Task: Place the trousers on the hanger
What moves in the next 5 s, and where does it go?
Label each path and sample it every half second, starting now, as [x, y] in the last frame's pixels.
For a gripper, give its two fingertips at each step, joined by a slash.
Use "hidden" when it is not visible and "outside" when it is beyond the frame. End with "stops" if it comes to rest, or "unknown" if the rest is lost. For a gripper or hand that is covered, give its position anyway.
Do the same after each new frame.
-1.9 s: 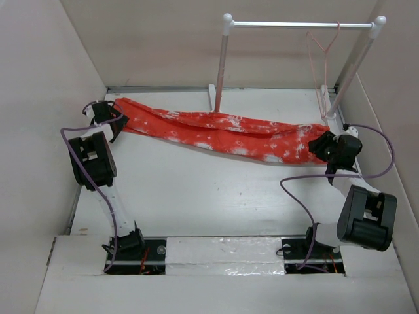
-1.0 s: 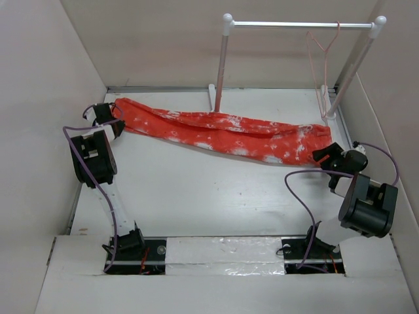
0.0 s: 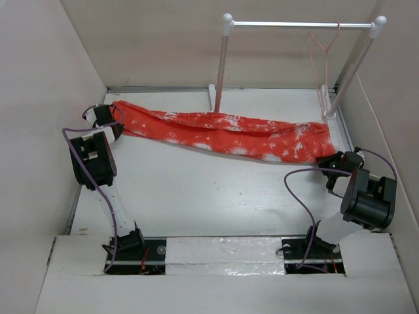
red tie-dye trousers: [229, 132] [232, 140] [234, 145] [234, 145] [234, 146] [230, 148] [226, 161] [226, 165] stops
robot's left gripper: [119, 132]/[120, 131] [110, 144]/[114, 138] [111, 150]/[121, 137] [118, 147]/[124, 138] [120, 143]/[121, 141] [108, 123]/[109, 122] [107, 160]/[109, 159] [110, 141]/[113, 135] [145, 141]/[147, 138] [140, 145]/[142, 142] [136, 137]/[139, 133]
robot's right gripper: [317, 158]/[317, 158] [327, 163]/[327, 163] [326, 168]/[326, 168] [326, 167]/[326, 167] [327, 165]/[327, 165] [328, 160]/[328, 160] [333, 177]/[333, 178] [329, 160]/[336, 164] [246, 151]/[246, 151] [254, 147]/[254, 147] [256, 140]/[256, 140]

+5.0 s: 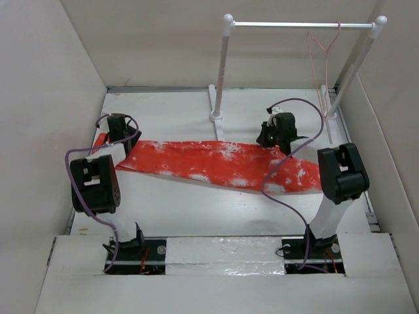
red tie-dye trousers: [226, 165] [226, 165] [226, 165] [221, 163] [218, 159] [213, 159] [238, 157] [244, 155] [248, 150] [253, 149] [265, 158]
robot's left gripper: [136, 137]/[139, 133] [209, 135]/[211, 134] [214, 151]/[218, 151] [213, 158]/[217, 157] [213, 160]/[214, 160] [225, 181]/[226, 181] [255, 191]/[256, 191] [252, 192]/[254, 193] [254, 201]/[256, 201] [247, 184]/[248, 184] [267, 192]/[269, 192]
robot's right gripper: [256, 140]/[256, 140] [307, 141]/[307, 141] [342, 174]/[356, 190] [326, 167]/[335, 181] [319, 160]/[319, 160] [307, 133]/[308, 133] [326, 101]/[326, 101] [313, 95]/[313, 95] [334, 83]/[334, 83] [338, 92]/[338, 92] [336, 98]/[337, 98]

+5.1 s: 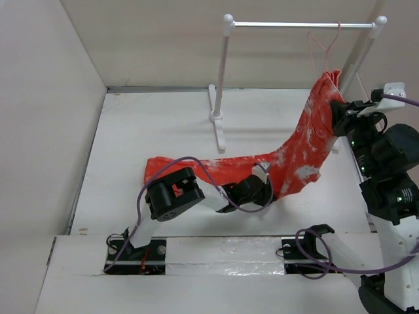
red tie-dye trousers: [268, 160] [241, 167] [217, 170] [199, 176] stops
robot's left gripper: [275, 198]/[276, 198] [234, 166]/[238, 167] [169, 149]/[174, 149] [151, 156]/[156, 154] [173, 156]/[178, 154] [164, 180]/[167, 177] [176, 158]/[177, 158] [226, 149]/[228, 149] [222, 153]/[226, 154] stops
robot's right gripper: [333, 99]/[333, 98] [262, 101]/[262, 101] [182, 115]/[182, 115] [140, 168]/[147, 160] [195, 163]/[195, 163] [216, 192]/[216, 192] [228, 162]/[230, 160] [345, 58]/[362, 58] [324, 73]/[336, 72] [323, 72]/[327, 72] [327, 70]/[327, 70]

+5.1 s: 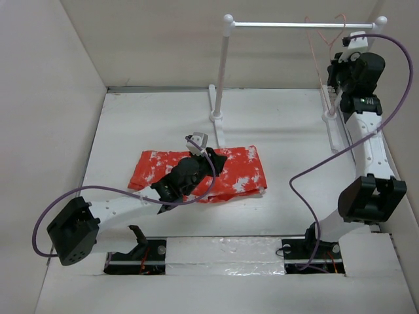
pink wire hanger: [326, 61] [324, 79] [291, 120] [279, 139] [276, 143] [280, 144] [276, 162] [271, 179] [263, 177] stops
robot's left gripper: [222, 155]/[226, 156] [222, 157]/[231, 159] [245, 139]/[255, 141] [270, 127]/[281, 129] [276, 122]/[285, 123] [279, 123]/[281, 124] [266, 138]/[268, 138] [264, 157]/[266, 157] [252, 157]/[254, 156] [251, 157]/[252, 156] [247, 157]/[248, 157]
robot's right gripper: [329, 66]/[329, 66] [328, 84]/[328, 84] [295, 119]/[295, 119] [282, 143]/[282, 143] [280, 148]/[280, 148] [281, 148]/[281, 148] [276, 153]/[289, 148] [271, 164]/[271, 164] [256, 171]/[261, 169] [252, 171]/[261, 168] [260, 169]/[260, 169]

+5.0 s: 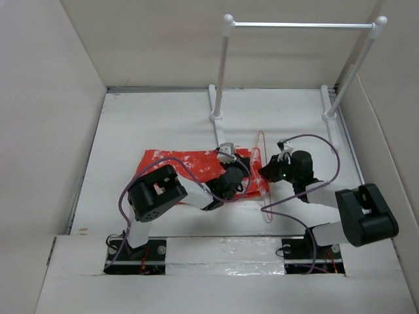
red tie-dye trousers: [201, 175] [229, 169] [239, 167] [242, 166] [243, 165] [243, 165] [244, 166] [245, 166] [244, 166] [240, 164] [230, 161]
pink wire hanger: [261, 175] [252, 176] [249, 177] [250, 178] [251, 178] [252, 178] [252, 177] [252, 176] [253, 175] [251, 170] [249, 156]
robot's left gripper: [247, 157]/[248, 157] [239, 157]/[241, 157] [240, 158]/[242, 158] [242, 150]/[244, 151] [255, 160]/[256, 161] [252, 157]/[254, 159] [250, 155]/[251, 156] [249, 152]/[251, 153] [250, 153]/[251, 154] [253, 148]/[254, 149] [262, 120]/[275, 131]
robot's right gripper: [260, 169]/[260, 169] [297, 161]/[297, 161] [302, 162]/[302, 162] [302, 159]/[302, 159] [301, 159]/[301, 159] [300, 153]/[310, 155] [249, 168]/[254, 165] [245, 177]/[253, 174] [245, 177]/[246, 177] [246, 174]/[246, 174] [247, 158]/[247, 158]

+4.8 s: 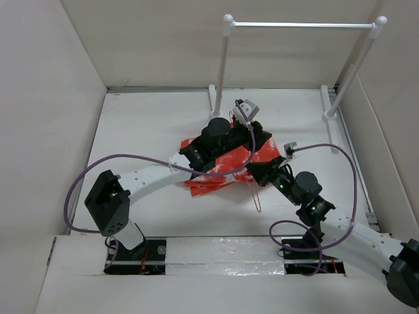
red tie-dye trousers: [230, 161] [228, 161] [233, 159] [262, 137] [292, 114] [302, 102] [300, 98] [307, 96] stops
pink wire hanger: [247, 159] [252, 151] [259, 141] [286, 115] [313, 89] [322, 74] [321, 69] [329, 67] [332, 70] stops
robot's left gripper: [262, 127]/[270, 133] [255, 106]/[275, 121] [231, 95]/[255, 112] [210, 115]/[231, 129] [211, 151]/[231, 162] [210, 159]/[230, 170] [213, 160]/[232, 172] [214, 161]/[233, 173] [215, 162]/[234, 174] [211, 154]/[233, 161] [187, 147]/[209, 149]
robot's right gripper: [244, 164]/[244, 164] [248, 151]/[248, 151] [257, 144]/[257, 144] [286, 118]/[286, 118] [318, 82]/[318, 82] [319, 72]/[319, 72] [322, 64]/[322, 64] [329, 60]/[329, 60] [333, 64]/[336, 66] [340, 58]/[359, 62] [292, 123]/[311, 111]

